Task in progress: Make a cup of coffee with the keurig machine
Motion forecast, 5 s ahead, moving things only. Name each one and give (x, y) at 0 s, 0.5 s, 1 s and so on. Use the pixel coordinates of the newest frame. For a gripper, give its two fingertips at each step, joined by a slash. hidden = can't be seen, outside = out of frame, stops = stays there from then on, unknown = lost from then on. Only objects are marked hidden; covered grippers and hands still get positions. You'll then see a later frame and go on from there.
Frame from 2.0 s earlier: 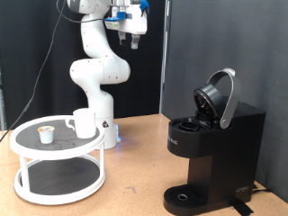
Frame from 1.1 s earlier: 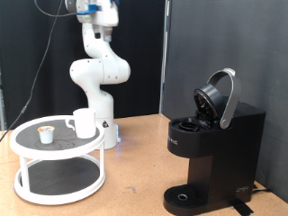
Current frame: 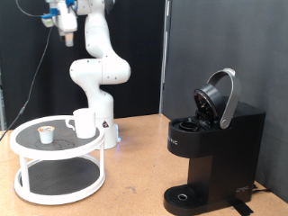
white coffee pod with orange top: (46, 135) (46, 135) (46, 135) (46, 135) (46, 135) (46, 135) (46, 135) (46, 135) (46, 134) (45, 127) (46, 113)
gripper: (64, 42)/(68, 45) (51, 46)/(54, 50) (46, 58)/(50, 64) (47, 87)/(49, 93) (47, 108)/(50, 116) (46, 116)/(48, 125) (46, 122)/(48, 130) (45, 126)/(48, 135) (45, 128)/(47, 135) (45, 123)/(46, 127) (42, 107)/(42, 111)

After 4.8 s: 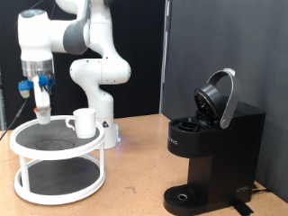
white coffee pod with orange top: (43, 115) (52, 110) (69, 105) (94, 95) (111, 87) (125, 82) (137, 84) (151, 85) (168, 85) (176, 86) (183, 93)
gripper: (42, 110)/(43, 114) (47, 106)/(48, 109) (70, 99)/(71, 101) (90, 93)/(90, 93) (105, 89)/(106, 88) (123, 79)/(126, 80) (135, 82)/(139, 83) (146, 82)/(150, 83) (165, 81)/(171, 82) (170, 85)/(176, 86) (179, 88)/(185, 91)

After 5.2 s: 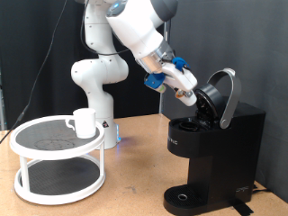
white coffee pod with orange top: (186, 97) (186, 108) (188, 118) (187, 120) (189, 126) stops
gripper: (181, 92)/(187, 95) (181, 103)/(187, 106) (183, 112)/(189, 116) (181, 115)/(187, 120) (181, 117)/(188, 122) (181, 113)/(193, 121) (181, 102)/(193, 108) (186, 84)/(198, 87) (184, 60)/(196, 60) (191, 54)/(203, 52) (207, 50)/(223, 50)

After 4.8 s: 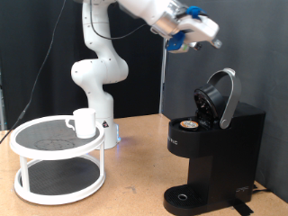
black Keurig lid with silver handle: (217, 99) (217, 99) (217, 99) (217, 99) (217, 99) (217, 99) (217, 99) (217, 99) (215, 99) (211, 101) (206, 103)
gripper: (201, 48)/(216, 47) (217, 53)/(235, 53) (220, 52)/(239, 53) (232, 52)/(253, 55) (231, 61)/(252, 66) (234, 66)/(243, 69) (236, 71)/(236, 71) (234, 70)/(234, 70) (227, 70)/(227, 70) (222, 70)/(222, 70) (212, 72)/(212, 72)

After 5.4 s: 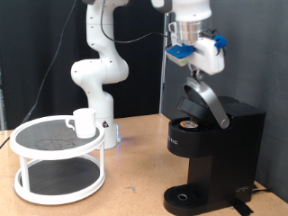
black Keurig lid with silver handle: (202, 105) (199, 114) (198, 119) stops
gripper: (197, 78)/(197, 78) (182, 100)/(182, 100) (180, 114)/(180, 114) (183, 114)/(183, 114) (200, 98)/(200, 98) (200, 93)/(200, 93) (188, 87)/(188, 87) (180, 84)/(180, 84) (182, 84)/(182, 84) (178, 81)/(178, 81) (161, 77)/(161, 77)

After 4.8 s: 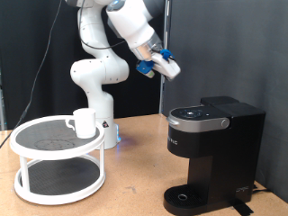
gripper: (169, 79)/(169, 79) (151, 74)/(151, 74) (143, 74)/(143, 74) (126, 68)/(126, 68) (120, 70)/(120, 70) (100, 70)/(100, 70) (95, 71)/(95, 71) (84, 74)/(84, 74) (77, 77)/(77, 77) (73, 79)/(73, 79) (71, 86)/(73, 87)

